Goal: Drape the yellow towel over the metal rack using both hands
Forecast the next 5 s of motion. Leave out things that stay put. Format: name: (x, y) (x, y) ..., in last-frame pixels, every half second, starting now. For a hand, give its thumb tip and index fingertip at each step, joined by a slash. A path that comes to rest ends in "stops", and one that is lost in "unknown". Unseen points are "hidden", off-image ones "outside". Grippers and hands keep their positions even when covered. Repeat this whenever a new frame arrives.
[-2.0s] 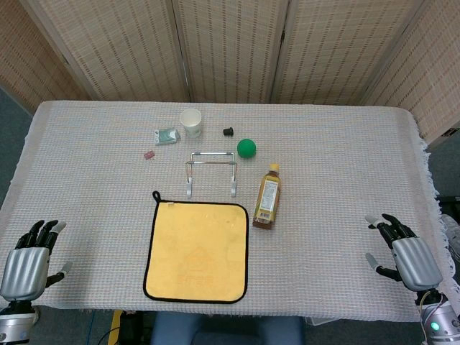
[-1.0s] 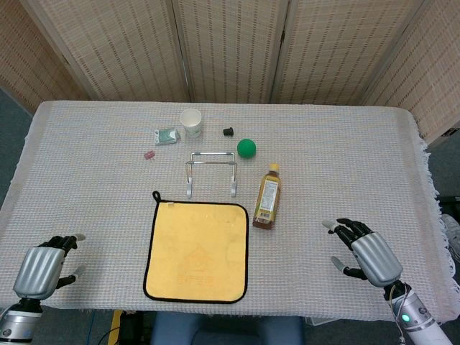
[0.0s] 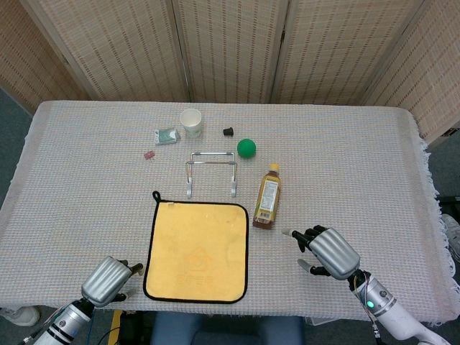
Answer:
left hand: (134, 292)/(142, 272) (143, 300)/(150, 281) (144, 301)/(152, 283) (148, 300)/(155, 281) (152, 299)/(158, 284) (154, 298)/(158, 287) (155, 298)/(158, 289) (156, 298)/(159, 289) (155, 298)/(159, 289) (153, 296)/(157, 287) (151, 285)/(154, 276)
right hand: (299, 261)/(283, 231) (294, 266)/(278, 237) (293, 267)/(276, 238) (289, 268)/(273, 241) (282, 272)/(264, 246) (266, 282)/(249, 263) (252, 295)/(237, 283) (247, 298)/(232, 287) (244, 296)/(231, 288) (240, 292)/(230, 286) (237, 279)/(229, 275)

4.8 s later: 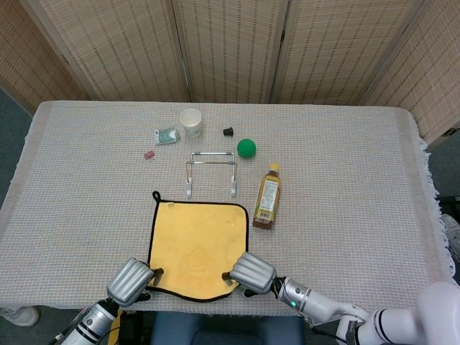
yellow towel with dark backing: (198, 249) (198, 241) (201, 221) (208, 201) (214, 182) (215, 169) (212, 162) (209, 160) (206, 170) (206, 178) (206, 179)
left hand: (152, 293)/(155, 284) (149, 272)/(152, 265) (157, 229)/(156, 221) (170, 196)/(166, 186) (172, 167)/(168, 159) (168, 146)/(163, 139) (161, 133)/(155, 126) (157, 128)/(150, 121) (156, 135)/(150, 106) (154, 148)/(144, 104) (131, 171)/(120, 127)
right hand: (238, 288)/(229, 284) (236, 266)/(229, 262) (241, 227)/(238, 219) (252, 192)/(250, 183) (258, 168)/(257, 159) (259, 150)/(257, 142) (255, 141)/(253, 133) (249, 139)/(247, 131) (249, 148)/(240, 117) (264, 160)/(250, 113) (298, 177)/(288, 134)

